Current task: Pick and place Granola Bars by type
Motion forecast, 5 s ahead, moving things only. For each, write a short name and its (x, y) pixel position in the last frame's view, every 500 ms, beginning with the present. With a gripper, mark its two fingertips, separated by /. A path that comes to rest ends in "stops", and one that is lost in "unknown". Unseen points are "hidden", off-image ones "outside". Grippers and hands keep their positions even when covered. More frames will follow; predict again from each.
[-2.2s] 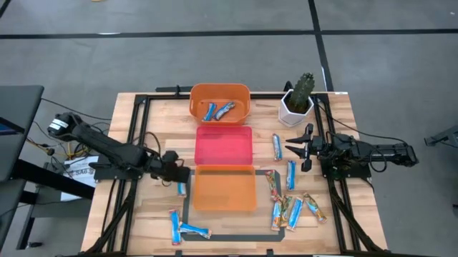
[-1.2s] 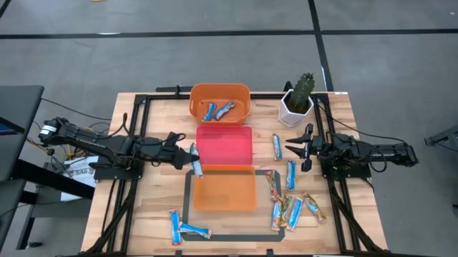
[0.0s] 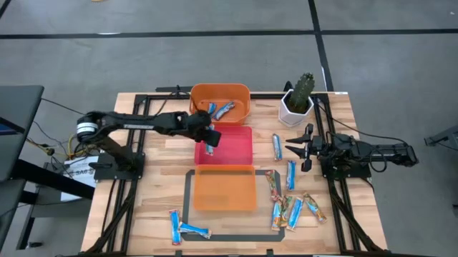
robot's left gripper: (212, 137)/(214, 138) (207, 144)/(209, 144) (203, 144)/(207, 145) (206, 140)/(210, 141) (206, 143)/(209, 147) (187, 185)/(185, 191) (165, 209)/(160, 215) (163, 210)/(158, 216) (161, 209)/(162, 214) (163, 204)/(167, 207) (167, 220)/(172, 221)

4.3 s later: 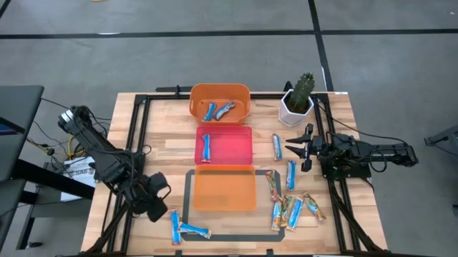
blue granola bar: (175, 227) (175, 227) (175, 227) (175, 227) (175, 227) (175, 227) (174, 228) (174, 227) (176, 221) (180, 204) (189, 177)
robot's left gripper: (162, 203)/(164, 208) (164, 213)/(169, 215) (168, 222)/(174, 223) (170, 218)/(176, 218) (170, 220)/(179, 221) (168, 221)/(178, 222) (171, 220)/(178, 221) (175, 219)/(178, 220) (178, 216)/(181, 217) (180, 200)/(182, 200) (192, 171)/(194, 172)

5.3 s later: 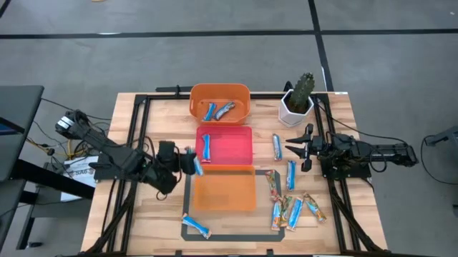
blue granola bar: (194, 161) (199, 155) (205, 148) (215, 144) (217, 146) (215, 148) stops
robot's left gripper: (194, 153)/(196, 154) (190, 137)/(192, 138) (201, 134)/(203, 134) (219, 135)/(221, 136) (216, 140)/(219, 140) (215, 142)/(217, 142) (214, 142)/(218, 142) (213, 141)/(219, 142) (222, 140)/(226, 143) (221, 154)/(222, 161) (190, 189)/(185, 196)

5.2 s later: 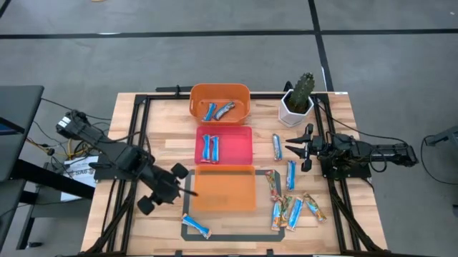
blue granola bar: (196, 226) (196, 226) (196, 226) (196, 226) (196, 226) (196, 226) (196, 225) (195, 222) (194, 214) (193, 206) (202, 187)
robot's left gripper: (180, 196)/(174, 202) (177, 204)/(171, 210) (188, 217)/(183, 222) (195, 223)/(190, 229) (198, 216)/(192, 226) (199, 219)/(192, 228) (196, 223)/(193, 227) (194, 225)/(192, 227) (192, 218)/(191, 220) (190, 206)/(190, 208) (199, 194)/(200, 196)

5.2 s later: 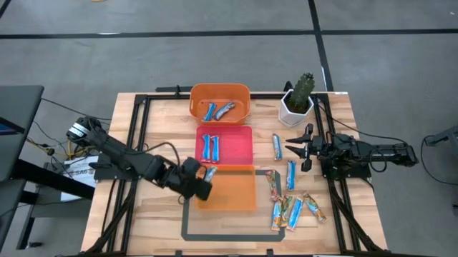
robot's left gripper: (205, 185)/(206, 186) (210, 177)/(212, 177) (208, 187)/(210, 187) (204, 187)/(206, 187) (204, 186)/(209, 186) (214, 183)/(216, 187) (196, 172)/(194, 177) (178, 168)/(176, 174) (176, 158)/(174, 164) (176, 161)/(175, 167) (177, 162)/(176, 167)

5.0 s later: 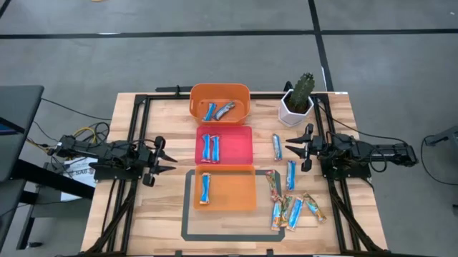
robot's left gripper: (177, 162)/(176, 167) (177, 142)/(177, 146) stops
robot's right gripper: (285, 146)/(286, 141) (285, 146)/(286, 141) (285, 146)/(286, 141) (285, 146)/(286, 141) (285, 146)/(286, 142) (290, 141)/(289, 139) (295, 130)/(298, 128) (282, 139)/(289, 136) (276, 145)/(285, 140) (272, 149)/(281, 145) (274, 149)/(280, 146)

